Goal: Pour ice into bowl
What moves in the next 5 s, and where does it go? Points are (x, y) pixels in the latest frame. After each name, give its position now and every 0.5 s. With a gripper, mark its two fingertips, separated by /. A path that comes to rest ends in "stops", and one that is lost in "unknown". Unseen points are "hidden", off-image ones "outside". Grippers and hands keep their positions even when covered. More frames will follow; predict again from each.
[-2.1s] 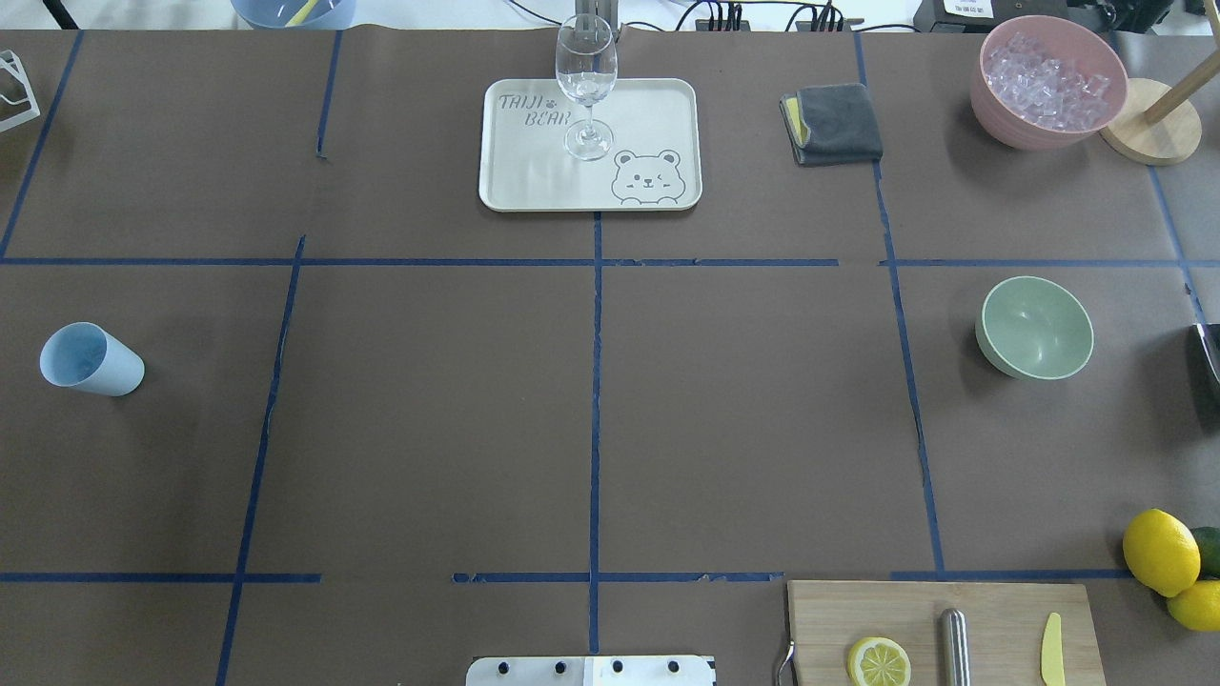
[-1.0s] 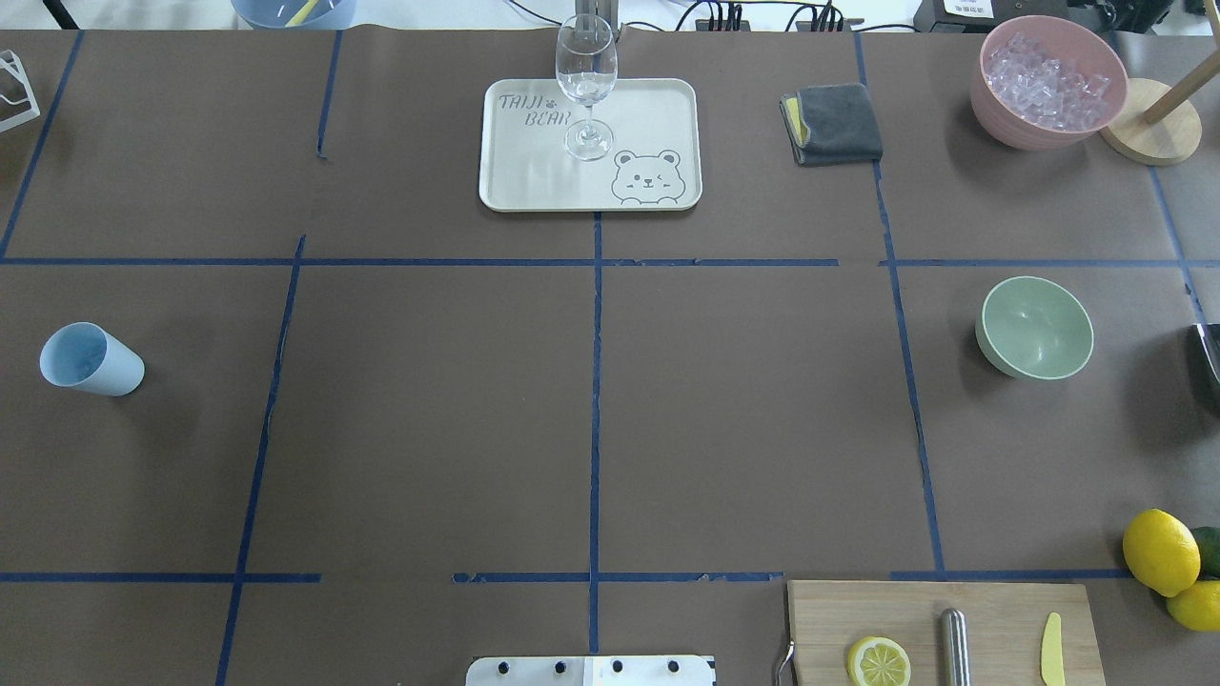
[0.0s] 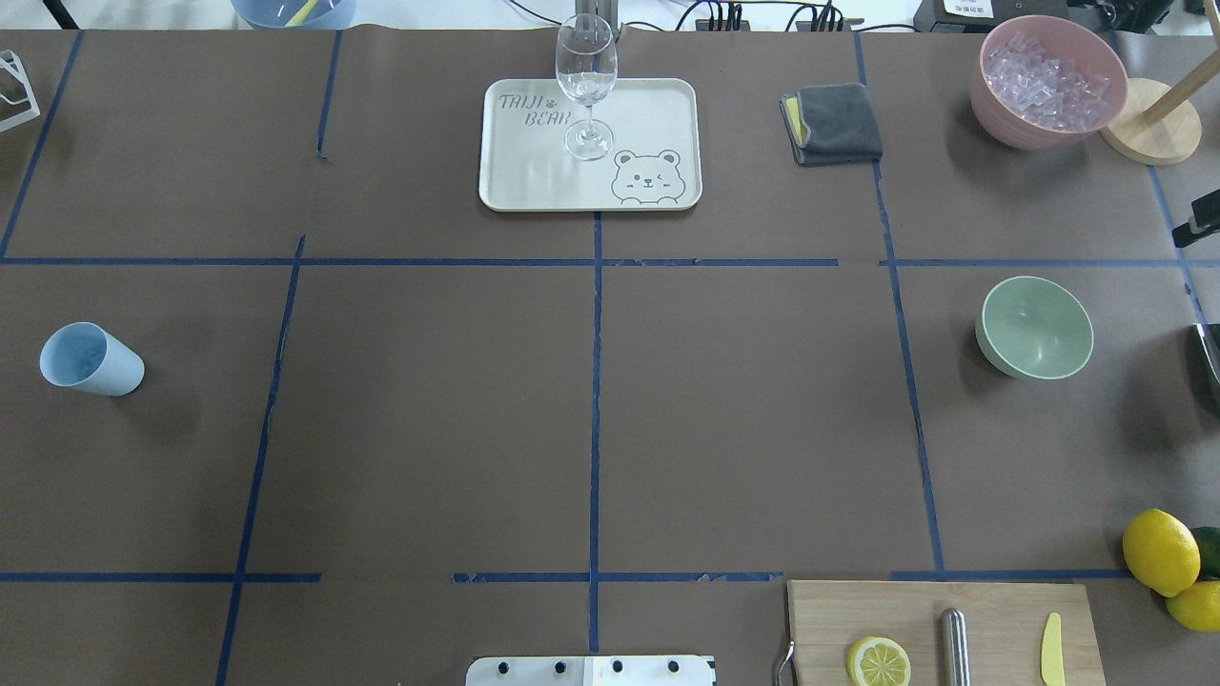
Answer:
green bowl: (1035, 328) (1035, 328) (1035, 328) (1034, 328) (1026, 328) (999, 320) (971, 310) (835, 296) (655, 304) (551, 314) (473, 325)
robot's left gripper: outside outside outside outside outside outside/(35, 353) outside/(43, 373) (14, 415)/(93, 406) (18, 428)/(95, 415) (29, 404)/(101, 392) (28, 389)/(104, 378)
robot's right gripper: (1179, 241)/outside (1114, 282)/(1182, 289) (1062, 308)/(1128, 312) (1043, 328)/(1098, 332) (1052, 338)/(1068, 339) (1051, 338)/(1054, 338) (1012, 327)/(1016, 327) (875, 313)/(878, 314) (703, 328)/(706, 330) (586, 340)/(590, 342) (520, 349)/(523, 351)

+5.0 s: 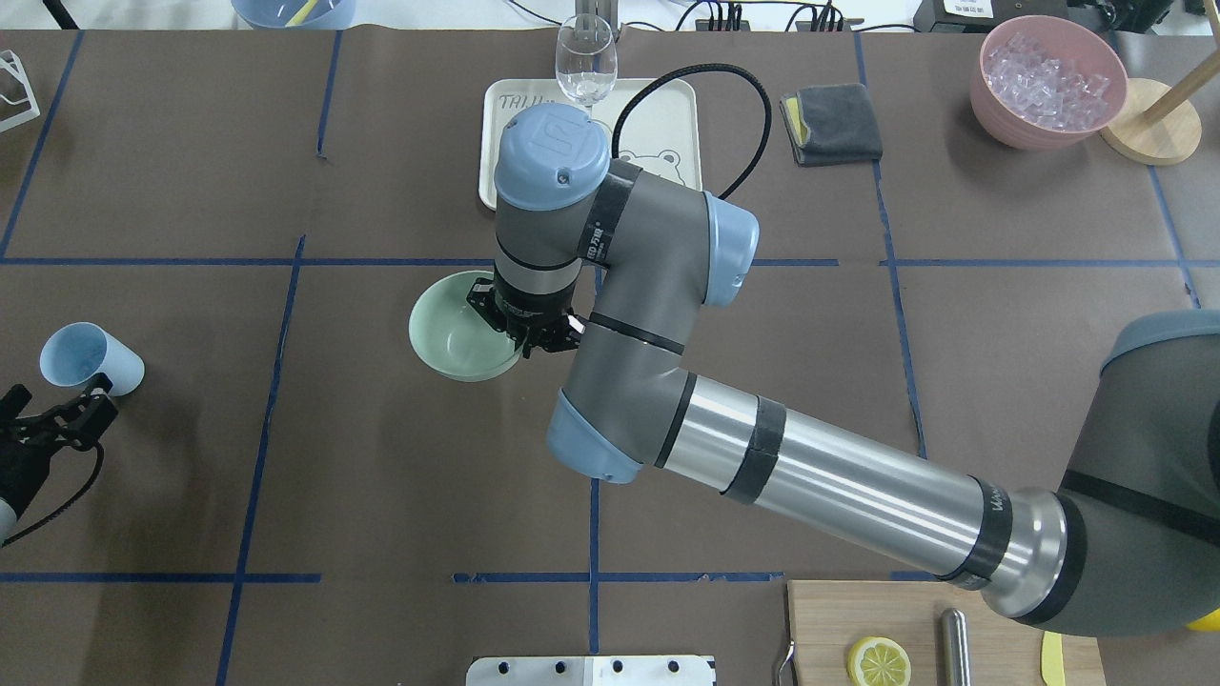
green bowl: (469, 326) (443, 331) (431, 348) (418, 356) stops
light blue cup: (91, 360) (91, 360) (91, 360) (91, 360) (91, 360) (90, 359) (89, 358) (88, 356) (93, 334) (98, 312) (127, 293)
robot's left gripper: (29, 389)/(105, 378) (58, 386)/(132, 376) (77, 386)/(151, 378) (76, 386)/(150, 380) (72, 385)/(146, 379) (61, 378)/(136, 370) (64, 366)/(140, 359) (65, 354)/(139, 348) (77, 345)/(134, 340) (84, 306)/(143, 310) (108, 284)/(169, 293)
robot's right gripper: (518, 349)/(521, 351) (495, 352)/(499, 353) (486, 366)/(489, 367) (472, 378)/(476, 379) (465, 368)/(471, 370) (429, 355)/(490, 377) (411, 340)/(482, 368) (428, 299)/(499, 330) (482, 269)/(551, 301) (579, 278)/(652, 304) (648, 304)/(721, 326)

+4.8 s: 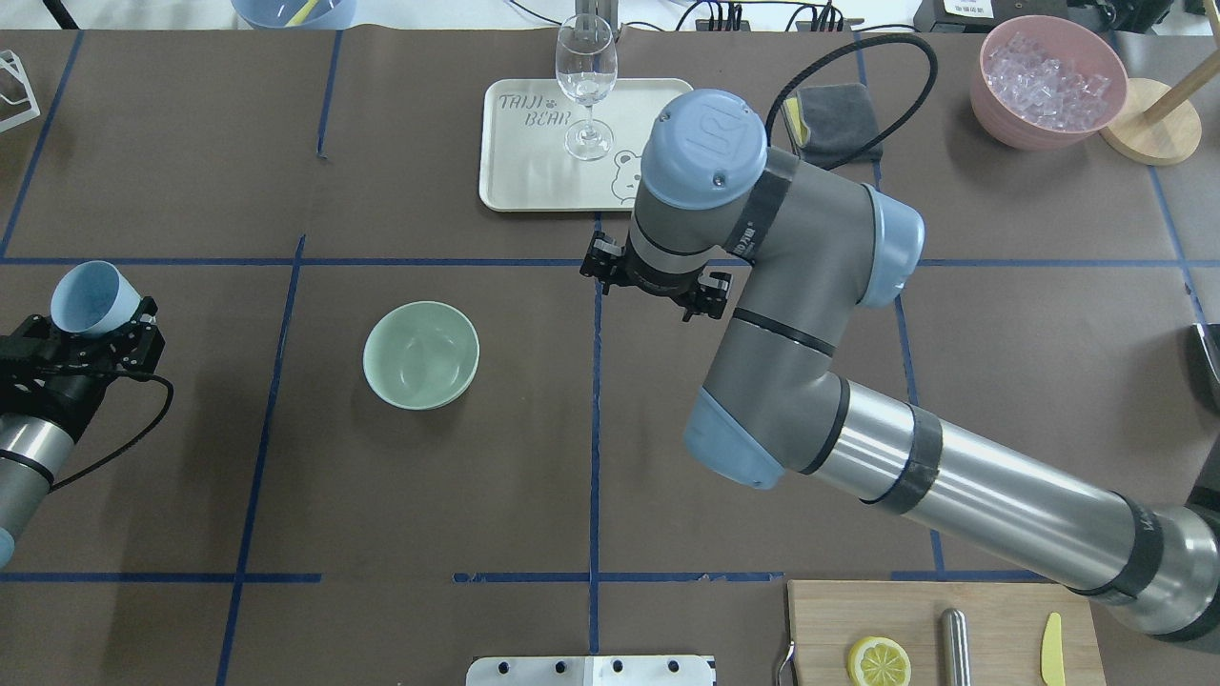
light blue cup: (101, 301) (152, 286) (199, 273) (239, 262) (263, 263) (292, 288) (349, 306) (351, 315) (334, 323) (321, 327) (314, 328)
small pile of ice cubes: hidden (156, 293) (200, 280) (236, 267) (262, 265) (292, 288) hidden hidden hidden hidden (419, 354)
robot's left gripper: (94, 292)/(153, 298) (141, 272)/(202, 286) (191, 252)/(252, 273) (213, 237)/(274, 263) (245, 245)/(302, 274) (273, 271)/(324, 301) (319, 274)/(359, 308) (320, 284)/(350, 321) (323, 284)/(339, 325) (312, 287)/(319, 328) (309, 286)/(306, 329)
robot's right gripper: (620, 293)/(693, 316) (656, 308)/(729, 329) (651, 314)/(724, 334) (647, 318)/(719, 338) (643, 320)/(716, 340) (642, 321)/(714, 341) (639, 322)/(712, 342) stops

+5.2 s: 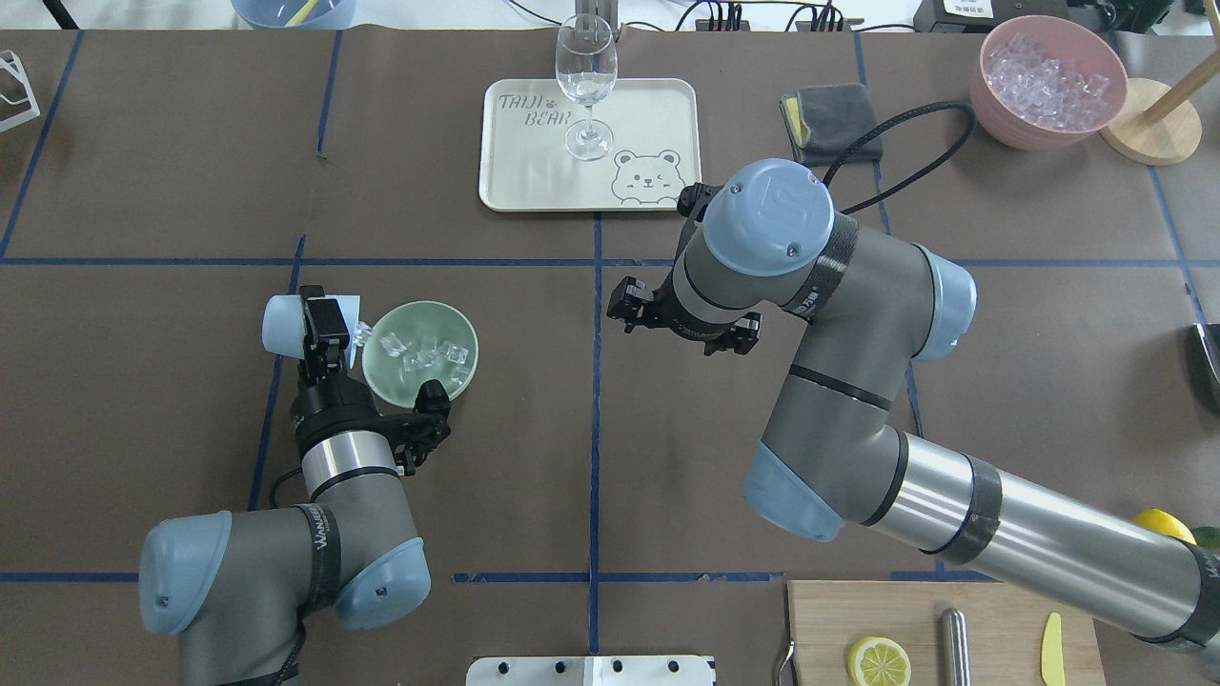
light blue cup: (313, 328) (314, 328) (315, 327) (316, 324) (332, 320) (354, 315) (363, 314) (280, 314) (174, 326) (109, 336) (68, 337)
single clear ice cube: (456, 354) (511, 348) (549, 343) stops
robot's left gripper: (308, 286)/(304, 328) (307, 286)/(301, 328) (310, 284)/(306, 326) (306, 283)/(316, 325) (300, 290)/(336, 323) (313, 297)/(367, 321) (325, 302)/(386, 320) (259, 310)/(323, 322) (152, 321)/(217, 330) (95, 326)/(155, 332) (57, 329)/(115, 333)
robot's right gripper: (631, 326)/(704, 346) (631, 326)/(704, 346) (630, 326)/(703, 346) (630, 325)/(703, 346) (628, 325)/(701, 345) (626, 324)/(699, 344) (625, 326)/(698, 346) (621, 331)/(695, 351) (616, 335)/(689, 355) (610, 339)/(684, 358) (589, 349)/(663, 369)

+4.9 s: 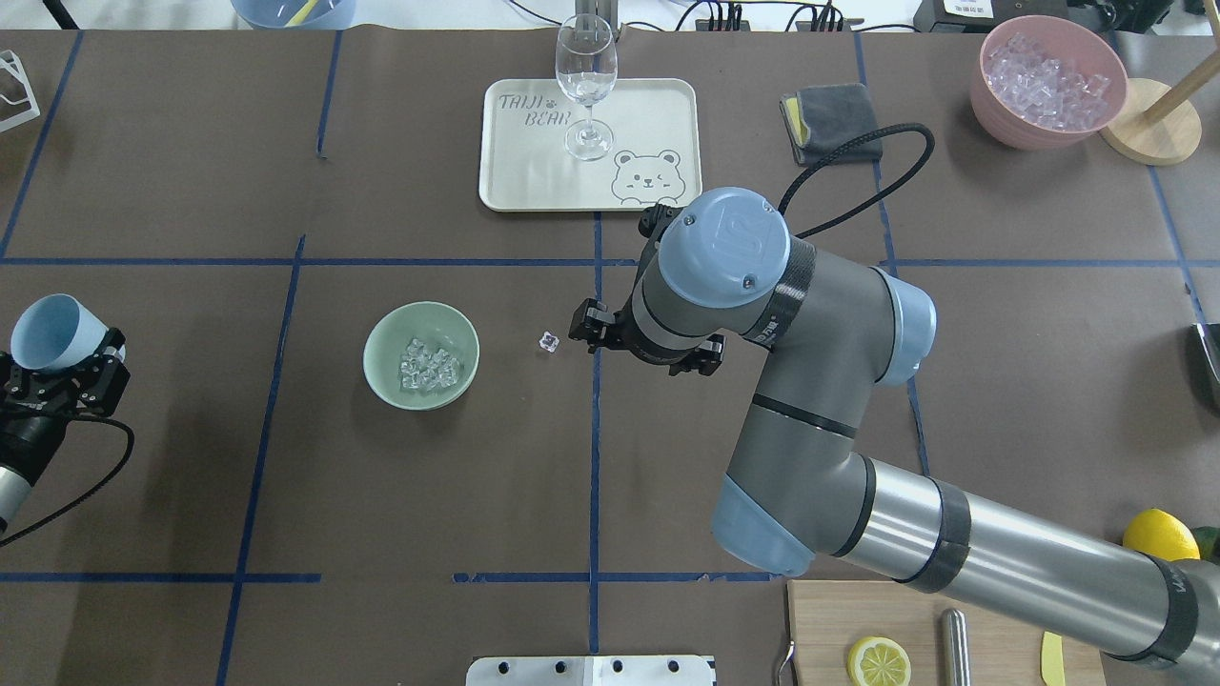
light blue cup: (65, 337) (80, 337) (91, 339) (91, 342) (90, 348) stops
robot's left gripper: (59, 328)/(117, 332) (72, 328)/(128, 331) (86, 329)/(142, 331) (82, 332)/(138, 335) (76, 335)/(134, 337) (63, 339)/(140, 342) (58, 339)/(135, 343) (52, 337)/(130, 341) (53, 329)/(132, 334) (51, 318)/(130, 324) (49, 310)/(129, 316)
robot's right gripper: (594, 347)/(668, 367) (570, 354)/(645, 374) (562, 352)/(636, 373) (557, 354)/(631, 375) (535, 353)/(609, 373) (489, 348)/(562, 366) (458, 344)/(529, 364) (449, 345)/(519, 365) (449, 354)/(518, 372) (452, 365)/(514, 380) (461, 378)/(494, 386)

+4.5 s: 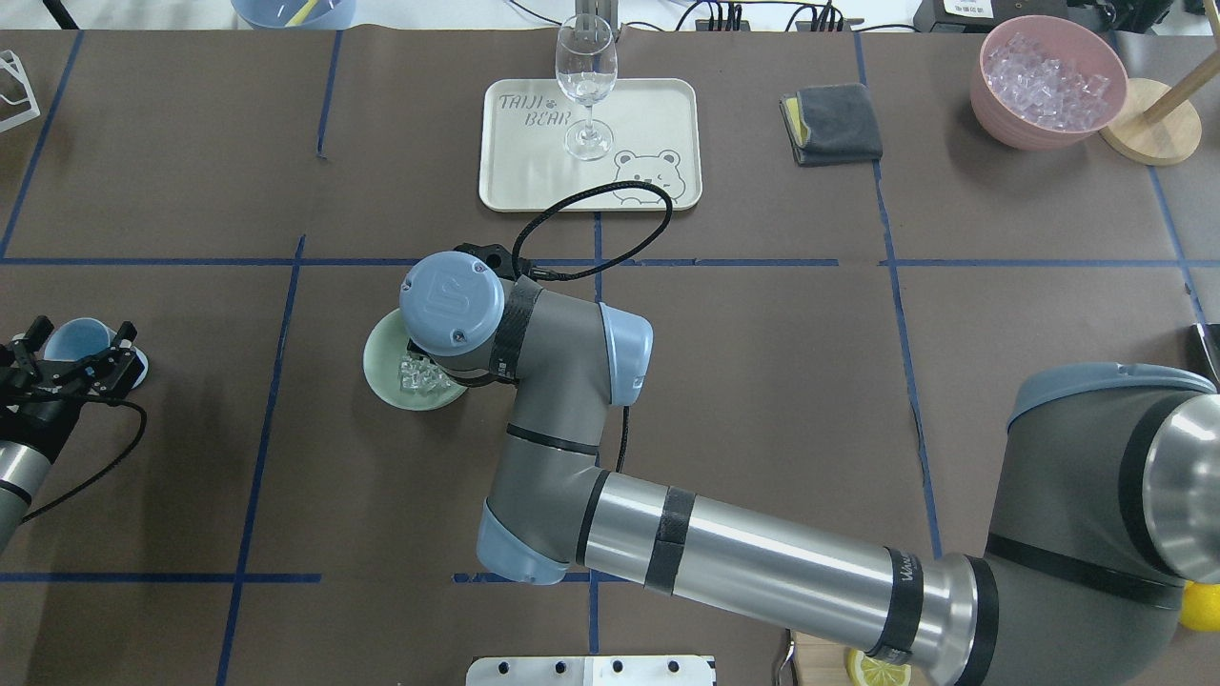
green bowl: (421, 354) (413, 357) (405, 359) (397, 362) (449, 335) (567, 313) (680, 307) (835, 314) (985, 328) (1053, 342) (1059, 351)
small pile of ice cubes: (429, 366) (421, 369) (414, 372) (407, 375) (457, 355) (570, 335) (677, 330) (821, 335) (962, 346) (1028, 359) (1037, 365)
robot's left gripper: (51, 319)/(130, 324) (49, 311)/(129, 317) (43, 290)/(124, 297) outside/(88, 252) outside outside outside outside outside outside outside
robot's right gripper: (451, 364)/(514, 380) (459, 377)/(496, 386) (470, 384)/(477, 385) (449, 369)/(454, 369) (489, 345)/(494, 347) (617, 324)/(622, 325) (758, 314)/(762, 314) (892, 318)/(897, 318) (1036, 332)/(1040, 332) (1090, 354)/(1094, 354) (1099, 368)/(1125, 371)

